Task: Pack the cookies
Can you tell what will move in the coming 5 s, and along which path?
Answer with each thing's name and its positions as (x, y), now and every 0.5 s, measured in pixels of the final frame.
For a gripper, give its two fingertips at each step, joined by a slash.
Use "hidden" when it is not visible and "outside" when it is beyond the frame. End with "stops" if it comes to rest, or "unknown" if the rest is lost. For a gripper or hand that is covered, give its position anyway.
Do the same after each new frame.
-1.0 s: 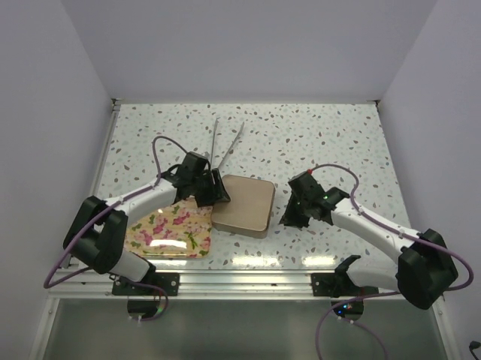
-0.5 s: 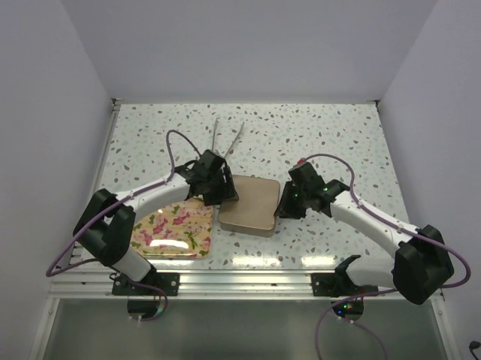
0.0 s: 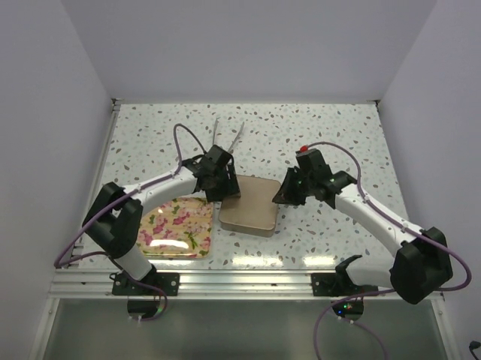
robot's left gripper: (223, 199)/(239, 194) (223, 198)/(240, 193) (220, 194)/(239, 189) (175, 165)/(199, 158) (137, 176)/(164, 168) (140, 180)/(165, 175) (144, 176)/(169, 174) (147, 171)/(172, 172) stops
robot's right gripper: (274, 200)/(276, 201) (270, 210)/(271, 210) (273, 188)/(274, 189) (278, 156)/(293, 161) (284, 173)/(303, 175) (288, 181)/(307, 183) (289, 183)/(308, 185) (288, 183)/(310, 186) (304, 161)/(333, 164) (310, 179)/(336, 176) (312, 174)/(337, 174)

